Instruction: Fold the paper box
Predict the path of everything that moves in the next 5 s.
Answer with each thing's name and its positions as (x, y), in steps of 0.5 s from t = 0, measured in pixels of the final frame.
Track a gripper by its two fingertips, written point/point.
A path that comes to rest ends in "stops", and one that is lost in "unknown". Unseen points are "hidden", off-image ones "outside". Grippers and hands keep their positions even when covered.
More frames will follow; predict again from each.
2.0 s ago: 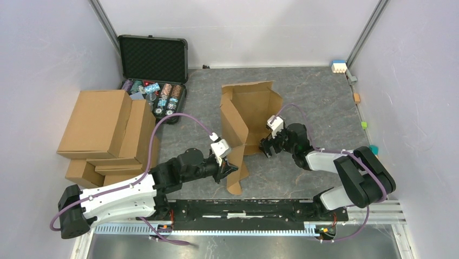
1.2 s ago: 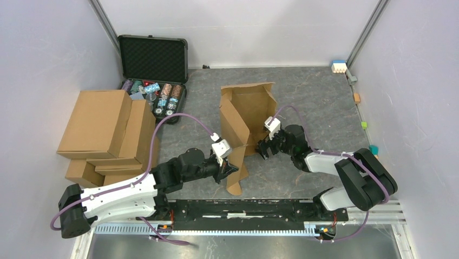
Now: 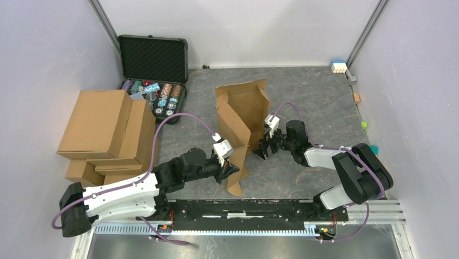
brown paper box: (242, 127) (241, 127) (240, 127) (243, 129) (257, 130) (277, 127) (277, 126) (281, 124) (282, 123) (282, 123) (278, 122)
robot's left gripper: (239, 168)/(239, 168) (238, 168)/(238, 168) (235, 167)/(235, 167) (232, 167)/(232, 167) (232, 167)/(232, 167) (245, 159)/(245, 159) (250, 161)/(250, 161) stops
robot's right gripper: (253, 150)/(262, 137) (253, 141)/(263, 128) (258, 132)/(263, 128) (265, 133)/(265, 133) (280, 140)/(280, 140) (299, 143)/(299, 143) (291, 142)/(297, 143) (286, 138)/(306, 138) (285, 139)/(304, 136) (310, 136)/(328, 140) (296, 131)/(314, 128)

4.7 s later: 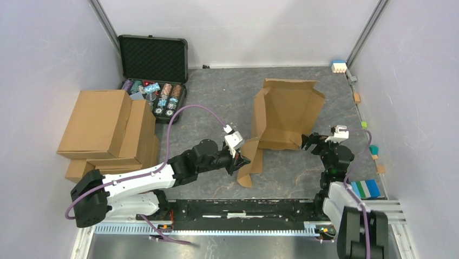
brown paper box: (283, 123) (276, 121) (270, 119) (267, 114) (267, 112) (267, 112) (266, 111) (263, 111) (258, 110) (253, 109) (250, 109)
robot's left gripper: (250, 161)/(250, 161) (249, 161)/(249, 161) (245, 153)/(245, 153) (238, 147)/(238, 147) stops
robot's right gripper: (303, 134)/(321, 136) (292, 130)/(309, 126) (287, 131)/(296, 127) (282, 129)/(294, 126) (284, 125)/(301, 123) (285, 120)/(302, 118) (273, 120)/(288, 114) (270, 125)/(286, 117) (265, 128)/(280, 118) (263, 129)/(278, 118) (260, 130)/(274, 118)

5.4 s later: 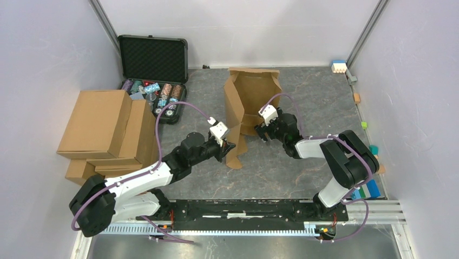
brown paper box: (250, 109) (247, 108) (246, 107) (244, 106) (242, 104) (240, 102) (240, 101) (238, 100) stops
robot's right gripper: (259, 130)/(273, 119) (257, 127)/(270, 116) (256, 131)/(267, 119) (255, 129)/(267, 117) (255, 121)/(264, 111) (252, 109)/(260, 102) (253, 104)/(260, 99) (248, 103)/(257, 97) (246, 109)/(258, 102) (246, 106)/(252, 102) (241, 99)/(243, 98)

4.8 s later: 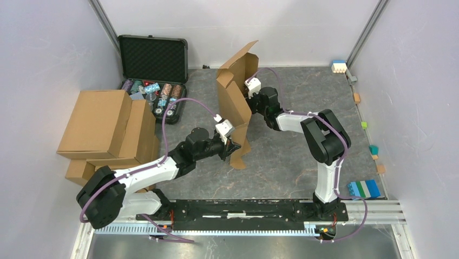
brown paper box: (236, 101) (237, 101) (237, 101) (237, 101) (243, 102) (250, 103) (252, 104) (251, 101) (256, 96) stops
robot's left gripper: (241, 146)/(241, 146) (241, 146)/(241, 146) (241, 146)/(241, 146) (241, 145)/(241, 145) (236, 142)/(236, 142) (217, 135)/(227, 141) (214, 117)/(227, 123) (215, 111)/(215, 111) (220, 113)/(220, 113) stops
robot's right gripper: (244, 103)/(246, 101) (238, 100)/(240, 99) (252, 101)/(261, 97) (255, 78)/(267, 70) (260, 78)/(260, 78) (284, 104)/(284, 104) (284, 107)/(284, 107) (284, 108)/(291, 106) (280, 114)/(298, 110) (288, 86)/(305, 84) (285, 77)/(285, 77)

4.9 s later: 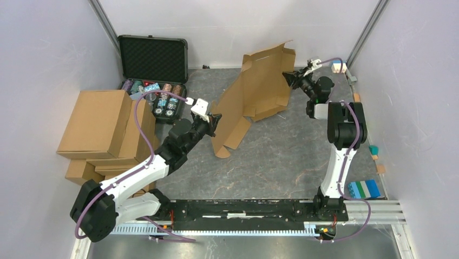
robot's right gripper: (284, 73)/(286, 72) (285, 99)/(285, 99) (283, 111)/(287, 110) (276, 114)/(290, 108) (275, 117)/(289, 109) (271, 120)/(285, 109) (267, 122)/(280, 110) (269, 115)/(283, 106) stops

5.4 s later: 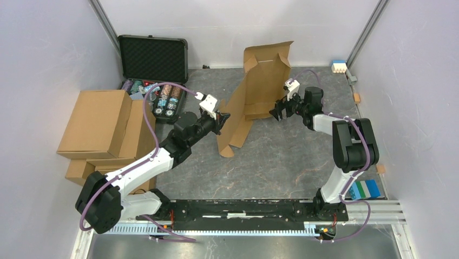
brown paper box: (257, 94) (257, 93) (260, 94) (261, 95) (259, 95) (256, 97) (257, 117) (258, 125) (257, 123) (256, 120) (256, 117)
robot's left gripper: (230, 114)/(230, 114) (230, 114)/(230, 114) (230, 114)/(230, 114) (230, 114)/(230, 114) (231, 113)/(231, 113) (225, 110)/(225, 110) (219, 125)/(219, 125) (219, 130)/(219, 130) (217, 132)/(217, 132) (218, 136)/(219, 137) (218, 136)/(218, 136)
robot's right gripper: (270, 111)/(282, 101) (281, 97)/(283, 96) (284, 97)/(284, 97) (289, 95)/(307, 91) (284, 69)/(295, 63) (288, 93)/(288, 93) (291, 131)/(291, 131) (295, 133)/(295, 133) (291, 131)/(291, 131) (286, 135)/(291, 136) (281, 143)/(297, 142)

